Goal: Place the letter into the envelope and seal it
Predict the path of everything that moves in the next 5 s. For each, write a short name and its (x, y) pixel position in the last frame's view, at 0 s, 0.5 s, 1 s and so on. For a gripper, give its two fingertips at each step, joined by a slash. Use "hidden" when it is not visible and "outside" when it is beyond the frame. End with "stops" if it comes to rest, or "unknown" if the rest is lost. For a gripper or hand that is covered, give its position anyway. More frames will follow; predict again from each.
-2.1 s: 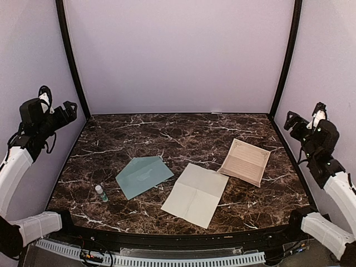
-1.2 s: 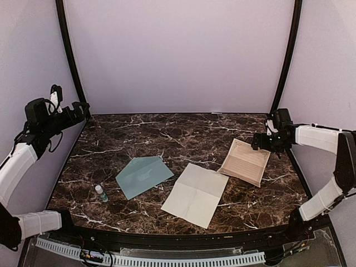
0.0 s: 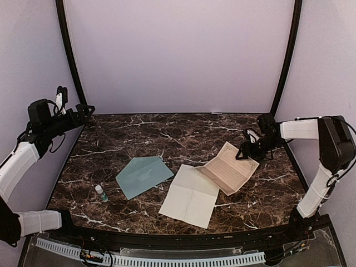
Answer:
beige decorated letter: (229, 169) (226, 167) (227, 137) (206, 124) (204, 186) (202, 199) (202, 199) (201, 196) (198, 186) (190, 167) (188, 160)
robot's left gripper: (81, 114)/(94, 108) (82, 114)/(95, 108) (113, 118)/(123, 112) (140, 119)/(143, 112) (148, 123)/(151, 117) (145, 142)/(151, 138) (142, 149)/(148, 146) (142, 150)/(148, 148) (142, 151)/(148, 148) (149, 142)/(153, 143) (162, 143)/(164, 148)
robot's right gripper: (237, 158)/(247, 159) (237, 158)/(239, 158) (234, 123)/(235, 123) (221, 103)/(221, 103) (215, 91)/(216, 91) (204, 156)/(214, 149) (192, 173)/(199, 166) (194, 179)/(197, 176) (194, 170)/(194, 170) (194, 135)/(194, 135) (194, 132)/(194, 132)

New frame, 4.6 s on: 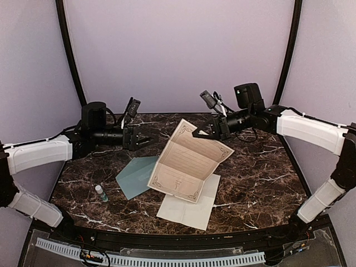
beige decorated letter: (188, 161) (187, 160) (187, 158) (184, 161) (180, 165) (180, 165) (180, 168) (180, 171) (181, 158) (178, 128) (173, 114)
robot's left gripper: (154, 136)/(157, 139) (162, 147)/(164, 152) (168, 151)/(168, 152) (164, 149)/(164, 149) (164, 149)/(164, 149) (164, 148)/(164, 148) (166, 152)/(166, 152) (167, 153)/(167, 153) (164, 140)/(162, 149) (136, 114)/(140, 121) (129, 109)/(133, 113)
robot's right gripper: (193, 135)/(193, 135) (194, 132)/(194, 132) (194, 131)/(194, 131) (211, 115)/(211, 112) (197, 142)/(198, 136) (191, 150)/(190, 146) (188, 150)/(188, 149) (187, 152)/(187, 151) (190, 145)/(190, 145) (197, 108)/(197, 107) (198, 99)/(198, 99)

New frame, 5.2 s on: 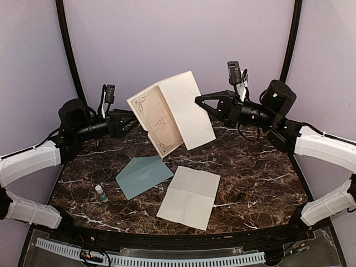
beige decorated letter: (171, 113) (173, 122) (174, 120) (173, 121) (172, 122) (172, 122) (172, 119) (173, 108) (174, 106) (174, 111) (173, 120)
robot's left gripper: (138, 114)/(142, 118) (157, 117)/(156, 125) (160, 115)/(160, 121) (160, 113)/(158, 115) (159, 117)/(159, 117) (159, 117)/(159, 117) (163, 120)/(159, 125) (168, 135)/(168, 135) (170, 139)/(169, 141) (171, 137)/(169, 143) (163, 110)/(162, 115)
robot's right gripper: (196, 100)/(196, 100) (184, 110)/(184, 110) (180, 111)/(180, 111) (179, 111)/(179, 111) (181, 114)/(181, 110) (184, 120)/(183, 116) (179, 119)/(179, 119) (181, 108)/(181, 108) (181, 106)/(181, 106) (181, 110)/(181, 110) (180, 122)/(180, 122)

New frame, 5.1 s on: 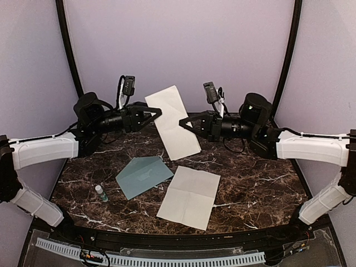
beige decorated letter: (172, 123) (172, 129) (172, 135) (172, 141) (172, 139) (172, 136) (169, 131) (166, 128) (165, 134) (167, 142) (182, 138)
robot's left gripper: (161, 108)/(161, 112) (159, 108)/(158, 108) (161, 116)/(161, 116) (163, 119)/(163, 119) (163, 121)/(163, 121) (161, 114)/(161, 115) (157, 109)/(157, 109) (154, 106)/(154, 106) (153, 116)/(153, 116) (156, 122)/(156, 122) (146, 125)/(152, 126)
robot's right gripper: (180, 123)/(180, 123) (176, 128)/(177, 125) (170, 114)/(171, 111) (170, 115)/(170, 112) (171, 115)/(172, 112) (179, 131)/(179, 130) (183, 138)/(183, 135) (185, 143)/(185, 143) (177, 133)/(178, 128) (170, 136)/(170, 135) (192, 121)/(192, 121)

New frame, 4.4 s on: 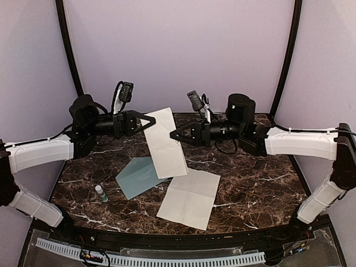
beige decorated letter: (164, 143) (179, 139) (195, 134) (199, 138) (200, 138) (200, 138) (198, 138) (192, 143) (185, 157) (179, 169) (178, 160)
teal envelope: (143, 176) (143, 176) (143, 176) (143, 176) (143, 176) (142, 173) (150, 175) (152, 180) stops
robot's left gripper: (155, 121)/(155, 121) (154, 125)/(156, 127) (130, 148)/(144, 149) (134, 156)/(142, 158) (137, 161)/(139, 162) (133, 157)/(133, 157) (136, 166)/(138, 164) (124, 126)/(136, 123) (158, 135)/(163, 142) (166, 149)/(166, 151) (165, 146)/(165, 146)
robot's right gripper: (171, 136)/(171, 134) (184, 126)/(184, 126) (202, 125)/(202, 125) (207, 130)/(207, 130) (207, 129)/(207, 129) (208, 129)/(208, 129) (206, 131)/(206, 131) (198, 130)/(198, 129) (183, 157)/(183, 157) (179, 161)/(179, 161) (181, 159)/(185, 151)

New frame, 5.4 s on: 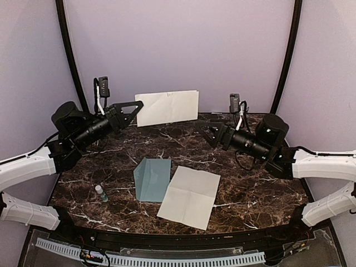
beige decorated letter: (167, 108) (159, 89) (159, 86) (163, 87) (174, 93) (168, 134) (167, 141) (158, 151) (147, 162) (140, 168) (137, 173)
robot's left gripper: (142, 103)/(142, 103) (129, 90)/(129, 90) (129, 90)/(129, 90) (131, 96)/(131, 94) (127, 106)/(135, 102) (162, 128)/(164, 131) (163, 132)/(163, 133) (162, 140)/(162, 140) (143, 159)/(143, 159) (137, 164)/(137, 164) (133, 168)/(133, 168)
robot's right gripper: (196, 125)/(204, 122) (174, 112)/(178, 113) (171, 91)/(172, 92) (173, 91)/(173, 91) (183, 95)/(183, 95) (178, 133)/(178, 133) (177, 138)/(177, 138) (177, 140)/(177, 139) (170, 152)/(179, 150) (158, 178)/(165, 177) (157, 183)/(165, 182)

